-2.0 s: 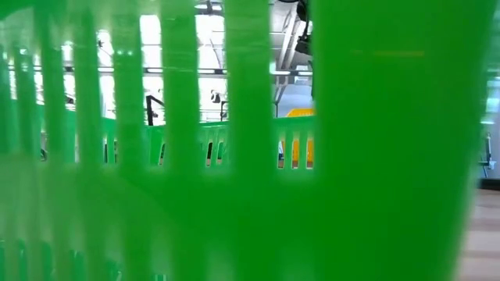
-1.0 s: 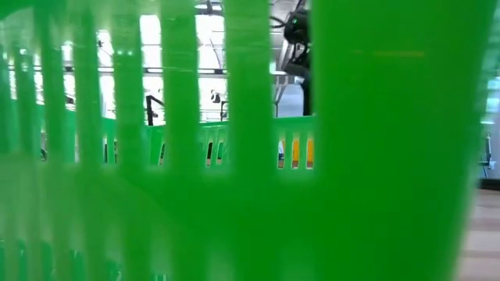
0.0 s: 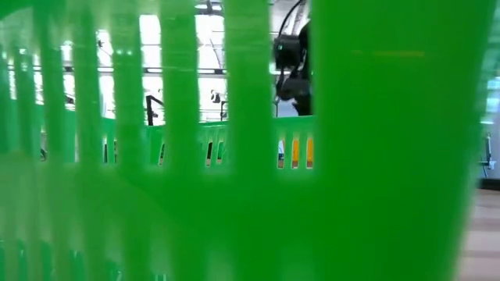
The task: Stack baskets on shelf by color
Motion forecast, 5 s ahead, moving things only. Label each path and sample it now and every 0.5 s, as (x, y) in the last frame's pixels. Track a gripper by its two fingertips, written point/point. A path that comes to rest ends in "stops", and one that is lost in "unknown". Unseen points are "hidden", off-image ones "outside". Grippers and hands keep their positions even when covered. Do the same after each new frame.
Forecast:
green slotted basket: (227, 148) (227, 148) (227, 148) (227, 148) (227, 148) (227, 148) (227, 148) (227, 148) (227, 148) (214, 147) (199, 146)
left gripper: outside outside outside outside outside outside outside (105, 59)/(129, 39) (111, 70)/(132, 52) (108, 73)/(146, 59) (103, 74)/(162, 65)
right gripper: (303, 142)/(311, 140) (301, 142)/(308, 141) (300, 143)/(306, 141) (306, 147)/(312, 146) (304, 147)/(310, 146) (302, 146)/(308, 144) (306, 67)/(316, 66) outside outside outside outside

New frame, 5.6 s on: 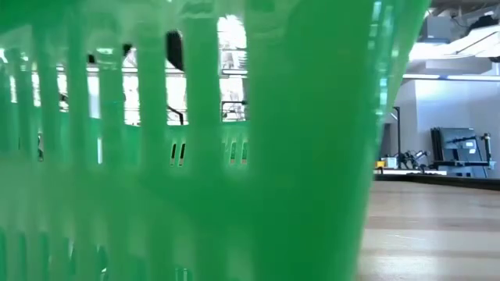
green slotted basket: (181, 144) (181, 144) (181, 144) (186, 145) (197, 145) (208, 146) (212, 146) (208, 145) (206, 129) (255, 70) (236, 29)
left gripper: (98, 74)/(181, 72) (101, 52)/(141, 64) (102, 58)/(128, 67) (95, 77)/(118, 75) (91, 115)/(121, 102) (88, 153)/(124, 130) (105, 156)/(132, 138) (128, 146)/(137, 139) (130, 147)/(141, 141) (198, 57)/(206, 59) (210, 32)/(215, 35)

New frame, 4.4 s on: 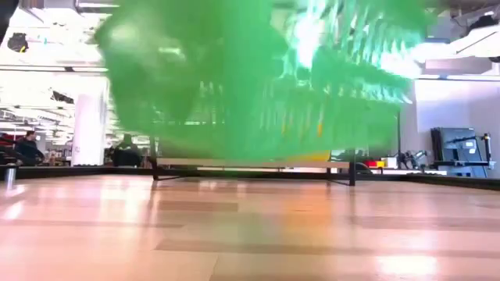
green slotted basket: (259, 78) (240, 37) (234, 37) (237, 65) (240, 93) (240, 106) (239, 109) (238, 119) (236, 123) stops
left gripper: (195, 62)/(205, 64) (208, 37)/(214, 39) (218, 42)/(223, 44) (228, 66)/(232, 69) (238, 91)/(241, 93) (241, 103)/(244, 105) (240, 106)/(243, 108) (241, 117)/(245, 119) (238, 120)/(241, 122) (235, 121)/(238, 122) (241, 119)/(244, 120)

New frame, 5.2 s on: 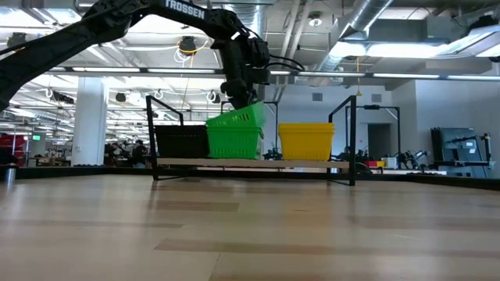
green slotted basket: (236, 125) (235, 138) (235, 138) (235, 138) (235, 138) (235, 138) (235, 138) (235, 138) (235, 138) (239, 139) (244, 139)
left gripper: (243, 118)/(246, 119) (242, 125)/(245, 123) outside outside outside (27, 9)/(86, 24) (29, 15)/(80, 27) (29, 15)/(75, 27) (28, 15)/(78, 27) stops
right gripper: outside outside outside outside outside outside outside (245, 95)/(249, 93) (248, 132)/(252, 129) (255, 134)/(258, 131) (255, 133)/(258, 131)

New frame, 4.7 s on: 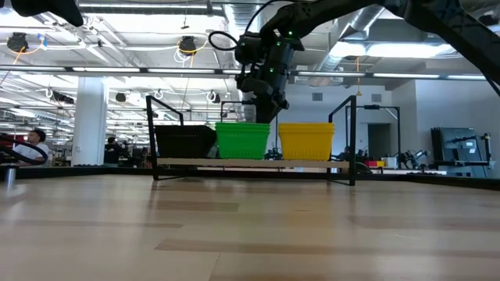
right gripper: (259, 134)/(262, 132) (253, 132)/(256, 130) (233, 123)/(237, 121) (234, 125)/(238, 123) (246, 145)/(250, 143) (250, 146)/(255, 144) (225, 127)/(229, 125) (210, 120)/(215, 118) (213, 124)/(218, 122) (217, 129)/(222, 126) (228, 131)/(233, 129)

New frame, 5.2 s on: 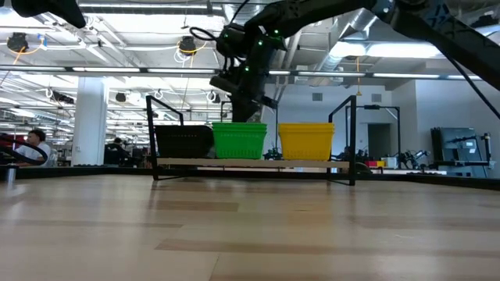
left gripper: (27, 16)/(84, 26) (27, 16)/(84, 26) (27, 16)/(84, 26) (27, 16)/(84, 26) (29, 16)/(82, 26) (21, 54)/(60, 47) (43, 68)/(78, 50) (72, 74)/(107, 49) (102, 79)/(136, 48) (107, 87)/(144, 53) (84, 69)/(120, 33)
right gripper: (234, 131)/(238, 130) (243, 138)/(247, 136) (253, 143)/(257, 141) (245, 129)/(250, 128) (231, 103)/(236, 101) outside outside outside outside outside outside

